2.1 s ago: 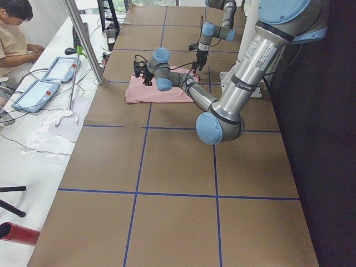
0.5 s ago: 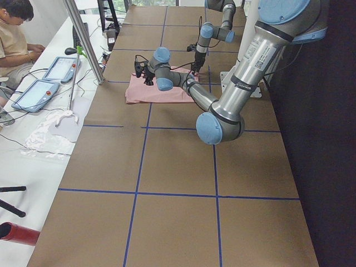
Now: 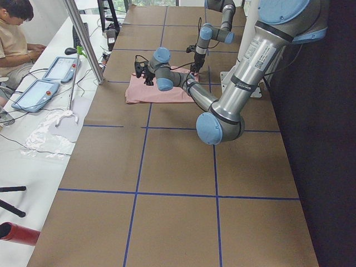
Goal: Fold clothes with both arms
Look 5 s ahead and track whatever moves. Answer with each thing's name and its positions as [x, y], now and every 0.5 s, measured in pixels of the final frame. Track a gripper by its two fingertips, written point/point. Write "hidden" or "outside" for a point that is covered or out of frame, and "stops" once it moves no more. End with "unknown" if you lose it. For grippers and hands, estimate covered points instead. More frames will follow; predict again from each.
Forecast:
robot's left gripper: [145, 84]/[144, 79] [146, 83]/[145, 78] [150, 81]/[149, 76] [176, 87]/[174, 82] [195, 98]/[192, 93] [199, 100]/[196, 96] [200, 103]/[197, 99] [200, 103]/[197, 99] [201, 103]/[198, 99] [201, 102]/[199, 99] [200, 99]/[200, 99]

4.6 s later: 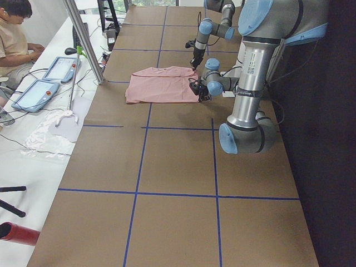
pink shirt: [162, 86] [164, 86] [165, 85] [164, 85] [160, 86] [155, 87] [151, 87] stops
robot's left gripper: [200, 102]/[199, 100] [201, 96]/[201, 96] [203, 88]/[203, 88] [188, 80]/[188, 80] [160, 85]/[160, 85] [148, 92]/[148, 92] [134, 101]/[134, 100] [127, 105]/[127, 97] [126, 109]/[129, 97] [120, 135]/[128, 121] [113, 162]/[124, 145]
robot's right gripper: [194, 71]/[195, 71] [194, 71]/[194, 71] [196, 66]/[196, 66] [189, 58]/[189, 58] [164, 59]/[164, 59] [151, 66]/[151, 66] [142, 72]/[142, 72] [130, 66]/[137, 63] [131, 47]/[137, 44] [139, 20]/[143, 17] [152, 4]/outside

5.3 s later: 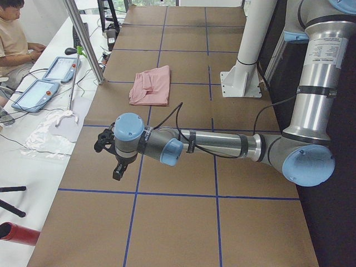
robot's left gripper: [121, 176]/[131, 158] [149, 196]/[157, 176] [156, 190]/[164, 172] [165, 193]/[170, 173] [166, 193]/[170, 173] [166, 192]/[170, 173] stops
robot's right gripper: [162, 3]/outside [167, 4]/outside [169, 6]/[170, 2] [171, 9]/[171, 4] [173, 10]/[173, 6] stops

